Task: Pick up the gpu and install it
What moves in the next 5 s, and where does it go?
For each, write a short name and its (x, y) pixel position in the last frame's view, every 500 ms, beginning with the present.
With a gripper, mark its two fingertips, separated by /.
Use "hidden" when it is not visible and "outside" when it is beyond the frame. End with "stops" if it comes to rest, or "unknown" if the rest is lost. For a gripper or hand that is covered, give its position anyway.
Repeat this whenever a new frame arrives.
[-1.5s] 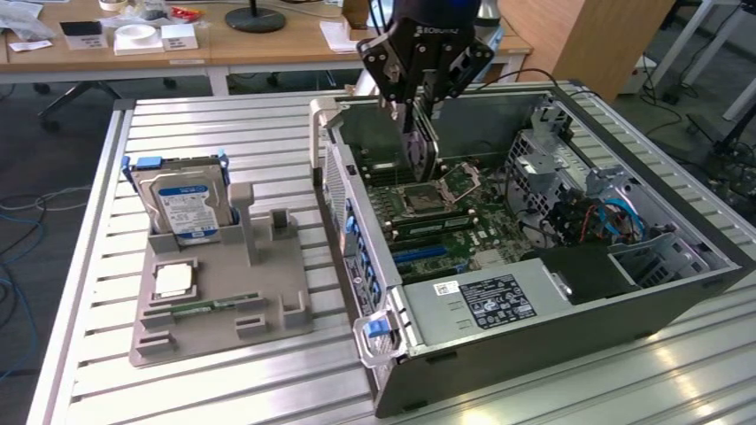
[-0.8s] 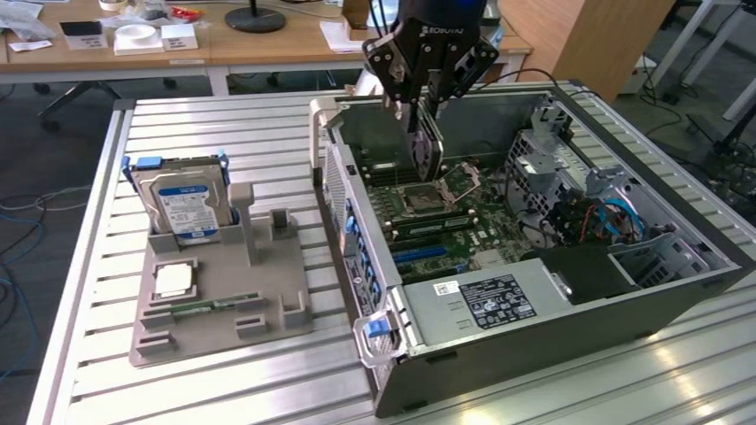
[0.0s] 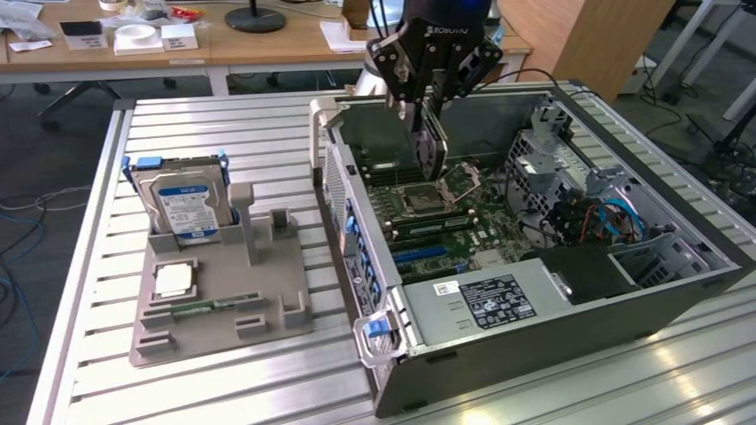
graphics card: (428, 132) (429, 132) (431, 132) (432, 132) (433, 132) (434, 132) (435, 132) (439, 132) (445, 131) (450, 130) (455, 130)
robot gripper: (418, 130)/(433, 127) (419, 130)/(435, 127) (420, 130)/(436, 127) (421, 130)/(437, 127) (422, 130)/(438, 127) (423, 130)/(439, 127) (424, 130)/(439, 127) (428, 129)/(444, 127) (434, 129)/(449, 126) (440, 128)/(455, 126) (444, 127)/(459, 125)

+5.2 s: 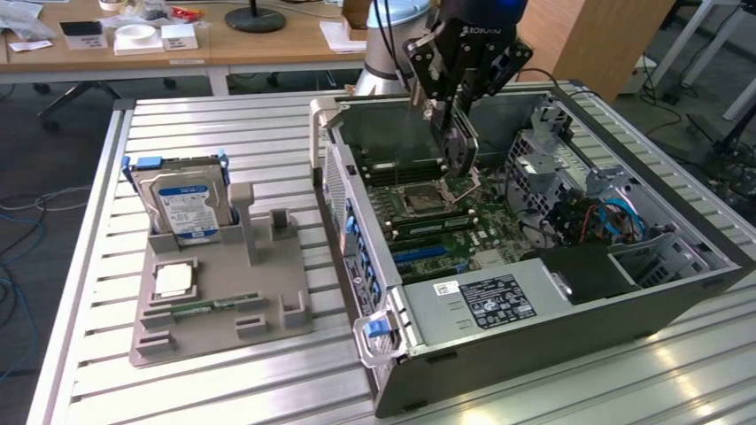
graphics card: (456, 130) (456, 130) (458, 129) (462, 129) (468, 128) (474, 127) (480, 127) (482, 126) (485, 126) (490, 125) (496, 124)
robot gripper: (445, 127)/(461, 125) (445, 127)/(461, 125) (448, 127)/(463, 125) (452, 127)/(468, 125) (458, 127)/(473, 124) (464, 126)/(479, 124) (470, 125)/(484, 123) (472, 125)/(487, 123) (476, 125)/(490, 123) (481, 125)/(495, 123) (487, 124)/(501, 122)

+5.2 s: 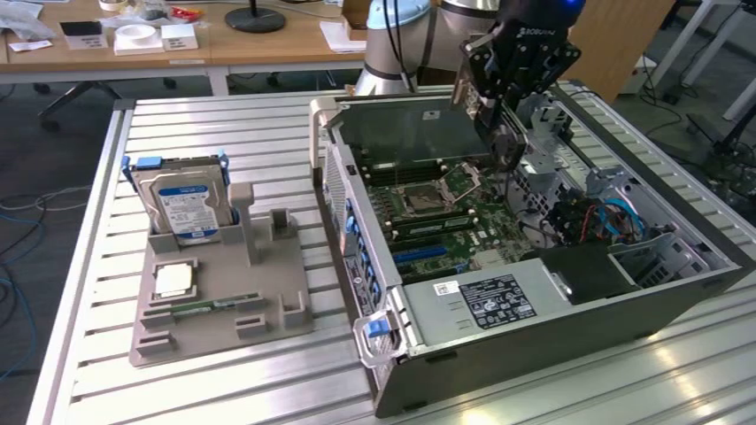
graphics card: (499, 124) (505, 124) (512, 123) (517, 123) (518, 122) (518, 122) (519, 122) (522, 121) (526, 120) (531, 120) (536, 119)
robot gripper: (489, 124)/(503, 122) (496, 124)/(510, 121) (503, 123)/(517, 121) (507, 123)/(521, 120) (508, 123)/(522, 120) (509, 123)/(523, 120) (510, 123)/(524, 120) (513, 123)/(527, 120) (518, 122)/(531, 119) (522, 122)/(535, 119) (528, 121)/(541, 118)

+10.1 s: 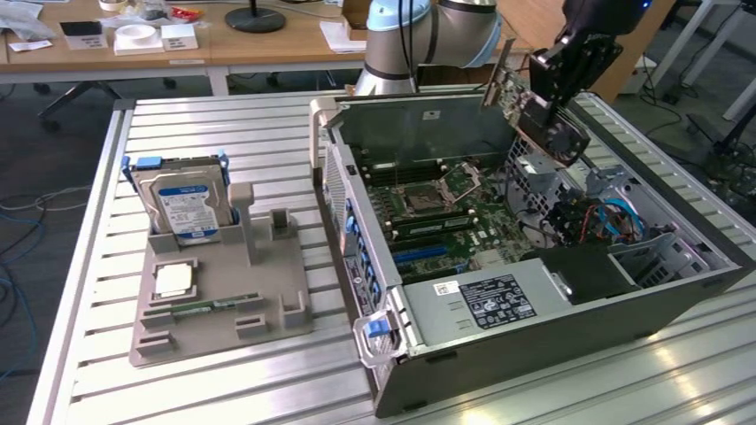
graphics card: (542, 117) (540, 117) (538, 117) (535, 117) (533, 117) (531, 117) (530, 117) stops

